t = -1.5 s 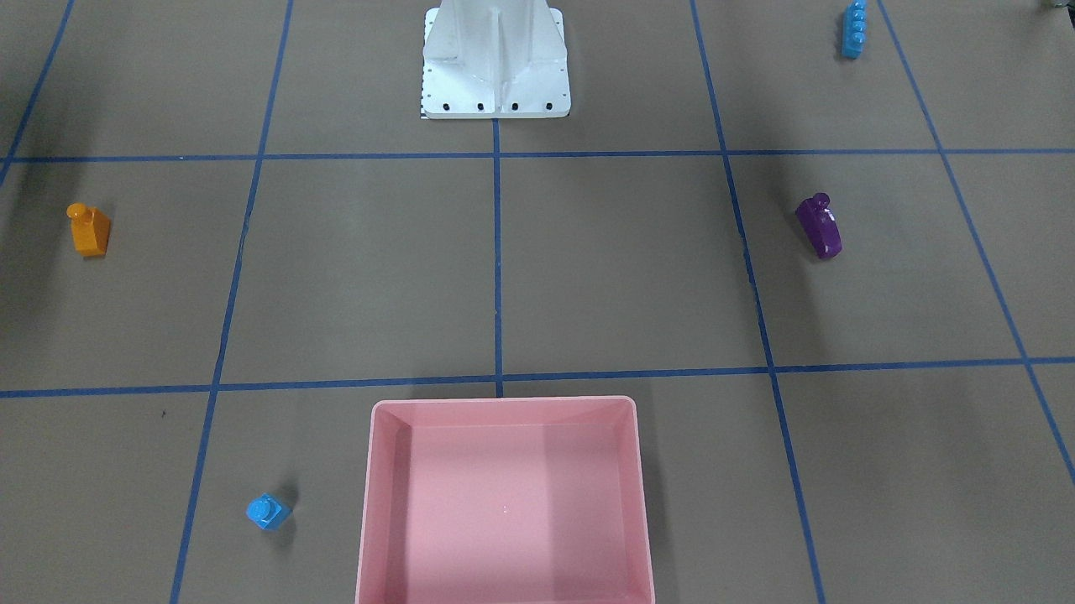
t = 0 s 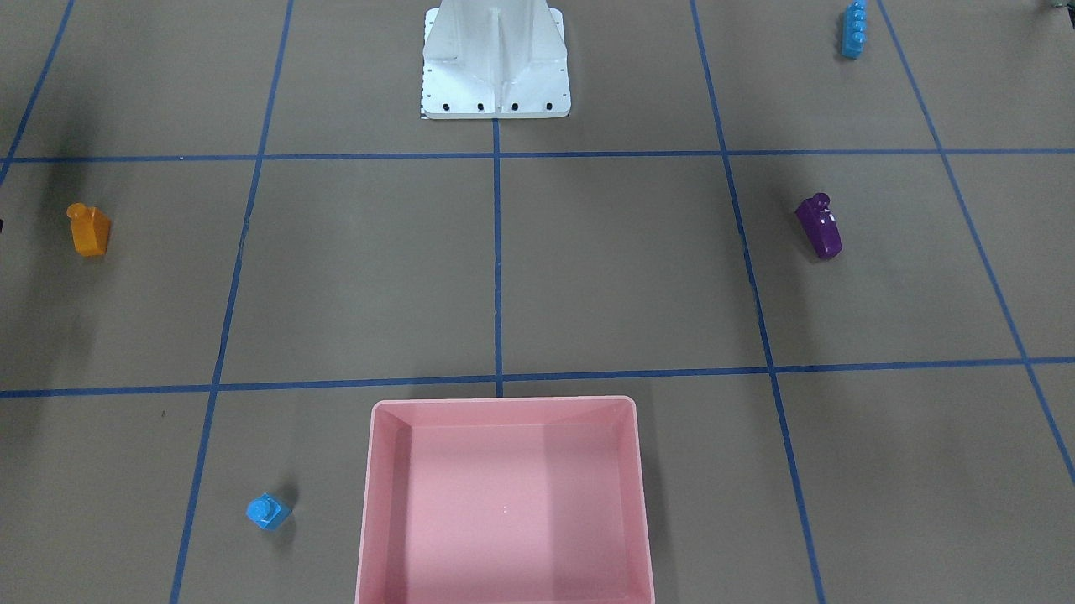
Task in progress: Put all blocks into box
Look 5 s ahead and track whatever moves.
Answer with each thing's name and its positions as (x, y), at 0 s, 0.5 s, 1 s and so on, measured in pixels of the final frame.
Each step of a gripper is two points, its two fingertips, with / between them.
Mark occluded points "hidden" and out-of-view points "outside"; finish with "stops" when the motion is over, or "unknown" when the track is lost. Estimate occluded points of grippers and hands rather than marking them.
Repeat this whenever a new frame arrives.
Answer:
orange block: (89, 230) (89, 230) (89, 230) (96, 242) (120, 286) (145, 331) (210, 382) (308, 439) (406, 496) (450, 522) (449, 523)
robot's left gripper: outside outside/(1073, 268) outside/(1072, 269) outside/(1071, 269) outside/(1071, 268) outside/(1071, 269) outside/(1071, 269) outside/(1071, 269) outside/(1072, 270) outside/(1051, 269) (992, 276)/(936, 264)
robot's right gripper: outside (82, 231)/(18, 239) (108, 224)/(47, 231) (100, 228)/(74, 231) (104, 243)/(81, 247) (135, 313)/(108, 316) (265, 428)/(235, 426) (393, 508)/(361, 504) (453, 503)/(419, 498) (464, 513)/(385, 501) (358, 499)/(268, 490)

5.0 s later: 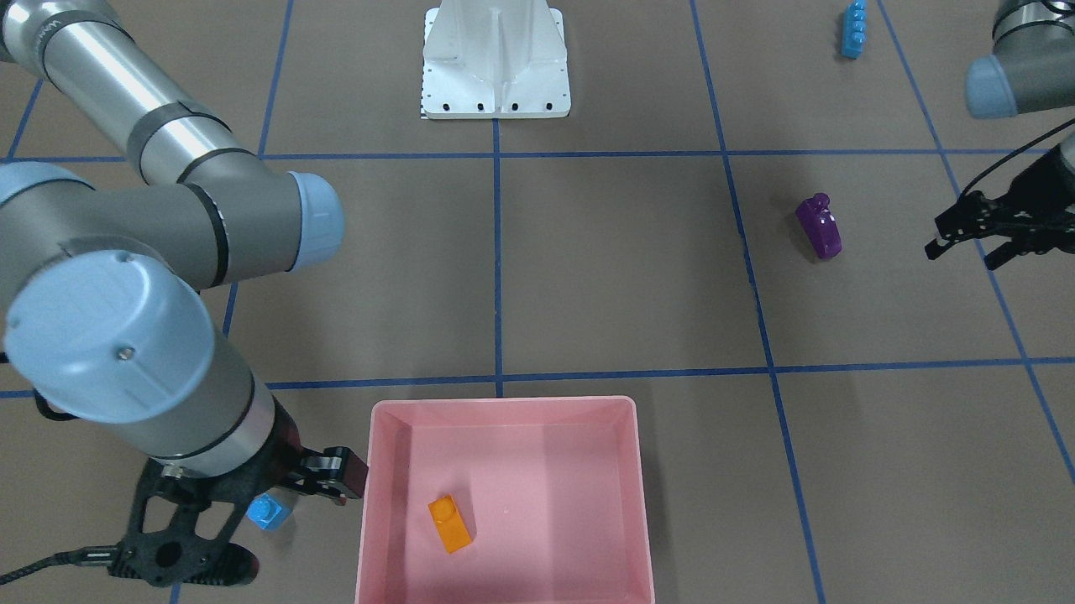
purple block: (818, 226) (818, 226) (818, 226) (812, 229) (802, 233) (721, 311) (633, 396) (582, 487) (568, 507) stops
robot's left gripper: (978, 273)/(923, 262) (863, 232)/(814, 237) (833, 221)/(786, 229) (814, 225)/(787, 228) (798, 227)/(780, 227) (739, 274)/(716, 272) (633, 367)/(605, 369) (583, 454)/(553, 458) (597, 455)/(526, 462) (596, 453)/(519, 459) (592, 450)/(516, 456)
robot's right gripper: (344, 494)/(255, 486) (212, 438)/(121, 439) (167, 423)/(77, 427) (168, 424)/(77, 428) (163, 432)/(74, 436) (158, 459)/(74, 466) (188, 463)/(109, 473) (209, 483)/(130, 489) (252, 516)/(180, 503) (304, 530)/(245, 507) (290, 533)/(258, 519)

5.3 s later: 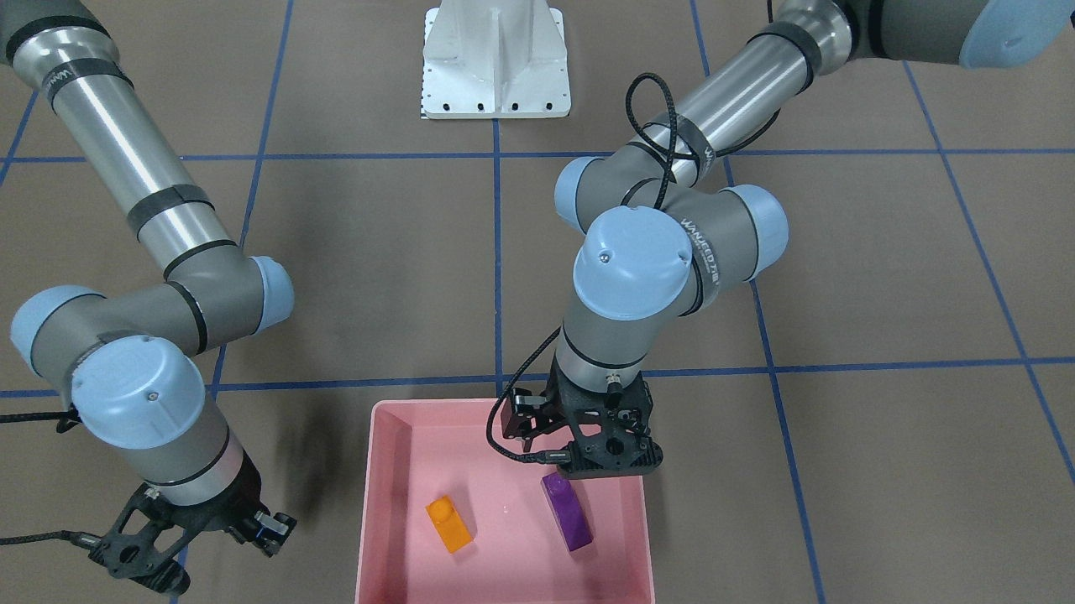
small blue block: hidden (272, 539) (409, 506) (451, 497) (492, 489) (519, 483) stops
robot's left gripper: (604, 445)/(529, 448) (698, 431)/(627, 421) (805, 416)/(737, 397) (878, 346)/(815, 331) (938, 255)/(877, 247) (971, 164)/(918, 154) (929, 121)/(882, 109) (925, 91)/(879, 78) (891, 77)/(846, 66) (871, 64)/(829, 52) (868, 61)/(830, 50)
robot's right gripper: (272, 547)/(249, 537) (262, 561)/(237, 548) (426, 523)/(399, 513) (478, 492)/(420, 473) (433, 462)/(355, 443) (391, 450)/(311, 437) (367, 439)/(289, 426) (369, 435)/(293, 422) (374, 430)/(299, 417) stops

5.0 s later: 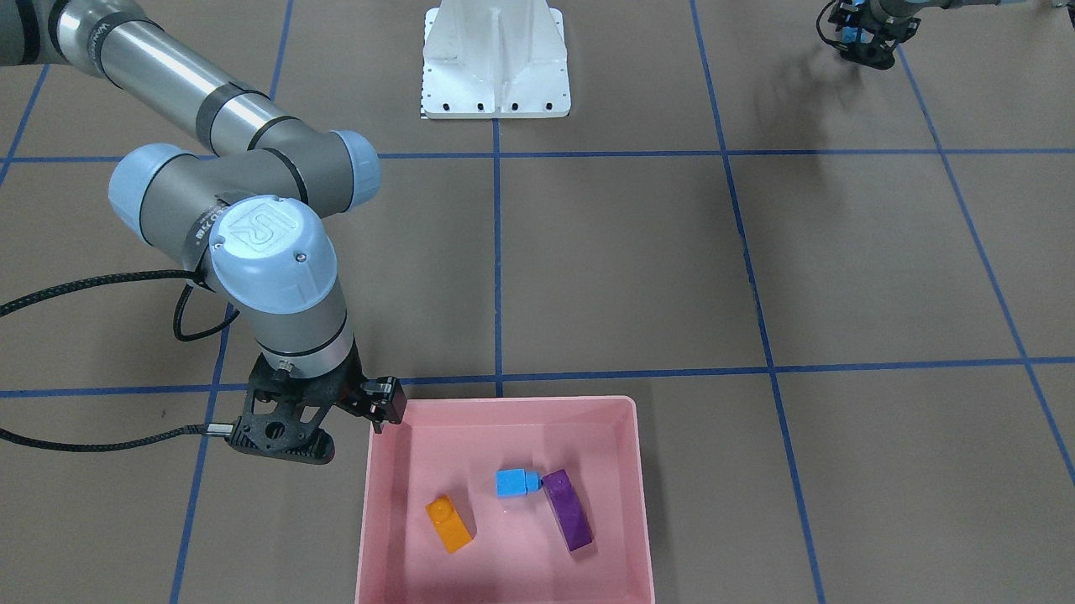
long blue block: (855, 29) (855, 29) (855, 29) (855, 29) (856, 26) (857, 24) (846, 31) (799, 65) (748, 101) (666, 164) (598, 236)
robot's left gripper: (868, 61)/(830, 50) (868, 62)/(828, 50) (864, 65)/(824, 52) (861, 64)/(825, 53) (861, 63)/(826, 51) (850, 62)/(834, 57) (852, 40)/(836, 35) (816, 62)/(800, 58) (749, 129)/(732, 123) (659, 180)/(639, 173) (607, 244)/(583, 240)
robot's right gripper: (377, 425)/(303, 414) (377, 425)/(303, 413) (377, 425)/(304, 413) (377, 424)/(304, 413) (378, 423)/(305, 412) (380, 423)/(307, 411) (372, 429)/(298, 417) (320, 441)/(241, 431) (196, 420)/(113, 420) (62, 366)/outside outside

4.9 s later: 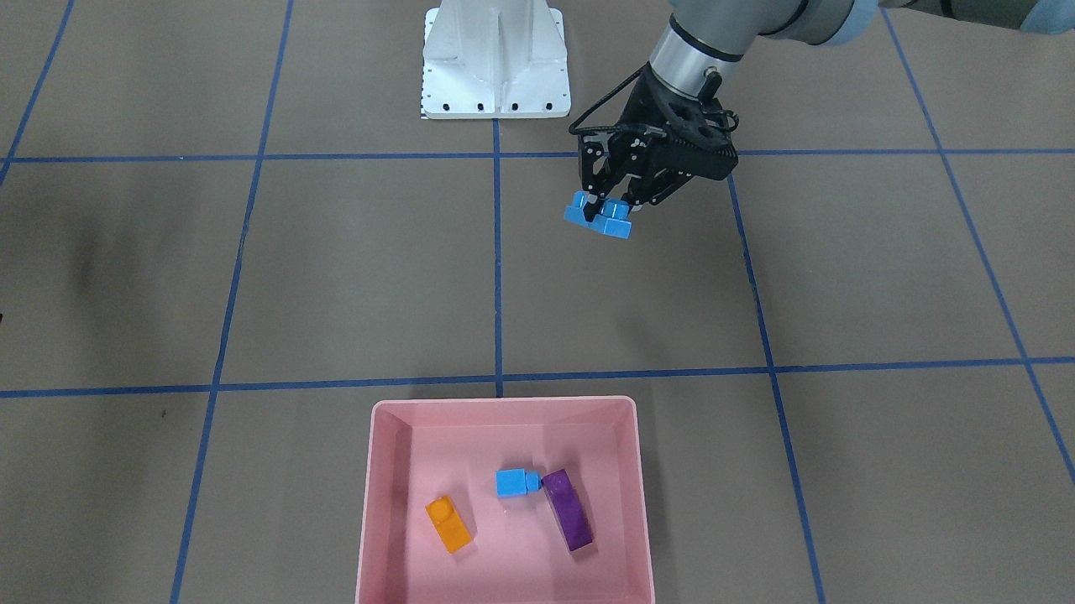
long blue block: (598, 215) (598, 332) (598, 425) (598, 478) (600, 485) stops
robot's left gripper: (612, 230)/(588, 225) (598, 330)/(569, 329) (619, 445)/(590, 447) (620, 477)/(585, 481) (636, 450)/(559, 451) (656, 426)/(583, 418) (776, 408)/(704, 390) (890, 394)/(814, 366) (897, 381)/(820, 352) stops

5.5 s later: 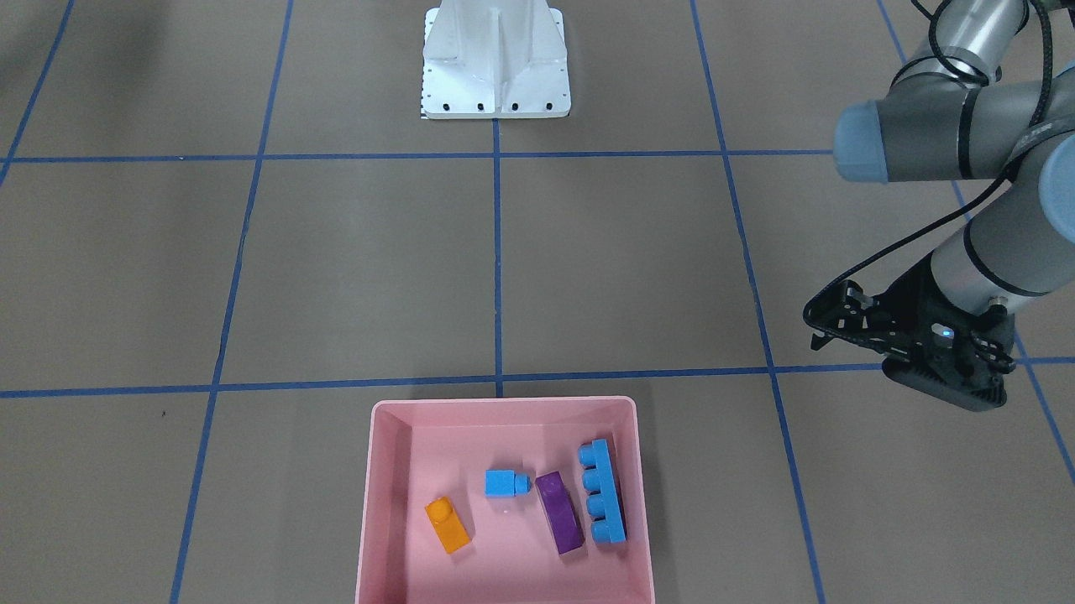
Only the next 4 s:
green block: hidden hidden hidden hidden hidden hidden hidden (443, 496) (496, 539)
robot's left gripper: (894, 376)/(817, 347) (896, 375)/(819, 345) (906, 353)/(831, 325) (910, 349)/(835, 322) (927, 349)/(851, 324) (1013, 340)/(935, 319) outside outside outside
robot's right gripper: outside outside outside outside outside outside (240, 489)/(210, 488) (458, 508)/(430, 504) (528, 505)/(462, 492)

